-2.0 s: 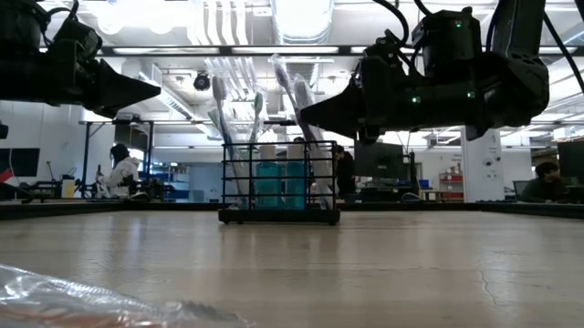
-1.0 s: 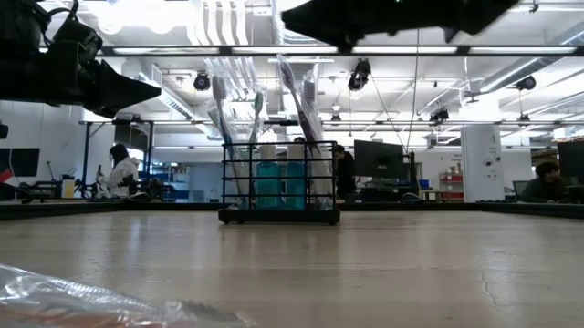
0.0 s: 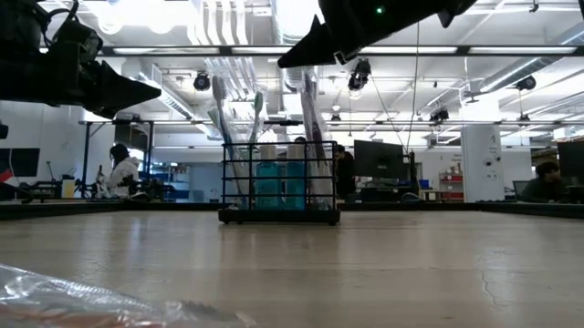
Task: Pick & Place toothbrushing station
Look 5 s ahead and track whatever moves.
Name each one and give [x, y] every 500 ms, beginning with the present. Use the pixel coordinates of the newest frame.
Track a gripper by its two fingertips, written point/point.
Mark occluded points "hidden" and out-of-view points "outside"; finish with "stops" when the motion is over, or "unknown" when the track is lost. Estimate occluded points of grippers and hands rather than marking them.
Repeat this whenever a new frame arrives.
orange toothbrush in clear wrapper: [55, 308] [55, 308] [55, 308] [55, 308] [55, 308] [55, 308] [55, 308] [56, 305] [64, 287] [46, 239] hidden
robot's left gripper: [157, 97]/[156, 97] [156, 98]/[156, 98] [156, 99]/[156, 99] [155, 90]/[155, 90] [157, 54]/[157, 53] outside [105, 62]/[20, 10] outside outside outside [157, 10]/[155, 10]
robot's right gripper: [278, 65]/[278, 65] outside outside [445, 19]/[445, 20] [441, 36]/[441, 36] [436, 46]/[435, 46] [437, 51]/[436, 51] [437, 51]/[437, 51] [436, 49]/[436, 50] [436, 50]/[436, 50] [432, 45]/[432, 45]

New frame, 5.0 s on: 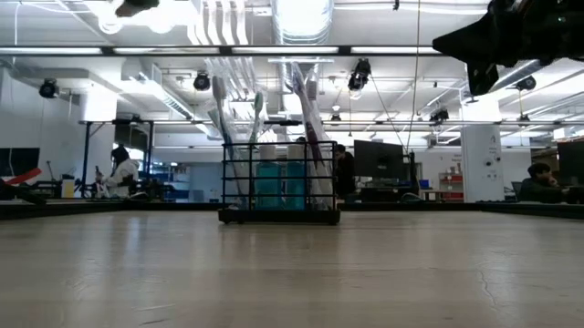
orange toothbrush in clear wrapper: hidden hidden hidden [239, 19] [245, 16] [249, 15] [257, 23] [271, 14] hidden hidden [332, 7]
robot's left gripper: [157, 10]/[155, 10] outside [204, 1]/[203, 3] [218, 18]/[216, 20] [223, 12]/[221, 14] [225, 11]/[224, 13] [232, 13]/[231, 15] [235, 2]/[230, 11] outside outside outside
robot's right gripper: [432, 45]/[432, 45] [386, 3]/[386, 3] [321, 15]/[323, 24] outside/[275, 12] [249, 6]/[253, 24] [250, 10]/[251, 24] [251, 13]/[251, 18] [254, 10]/[254, 10] outside outside outside

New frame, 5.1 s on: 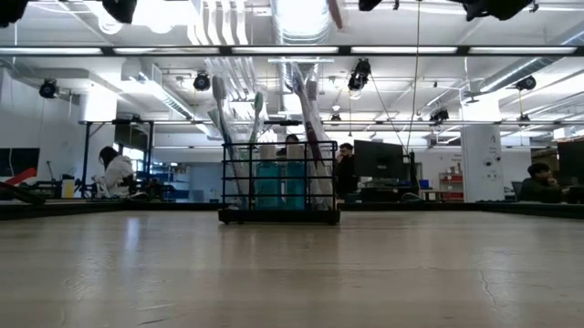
orange toothbrush in clear wrapper: [332, 7] [289, 9] [274, 9] [273, 9] [262, 8] [226, 19] [235, 57] [245, 90] [250, 107] [251, 116] [252, 124]
robot's left gripper: outside outside outside outside outside outside [237, 22]/[237, 21] [253, 62]/[254, 62] [258, 77]/[259, 77] [262, 102]/[262, 102] [265, 113]/[268, 113]

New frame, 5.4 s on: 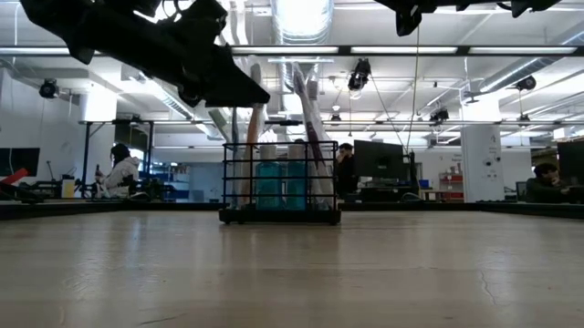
orange toothbrush in clear wrapper: [253, 131] [242, 141] [236, 142] stops
robot's left gripper: [262, 97]/[268, 92] [257, 100]/[264, 94] [241, 40]/[245, 32] [224, 20]/[224, 20] [232, 56]/[232, 56] outside [162, 20]/[162, 20] [147, 40]/[147, 40] [144, 79]/[144, 79] stops
robot's right gripper: outside outside outside outside outside outside outside [469, 19]/[469, 19] [460, 55]/[460, 55] [454, 77]/[454, 77] [453, 73]/[453, 73]

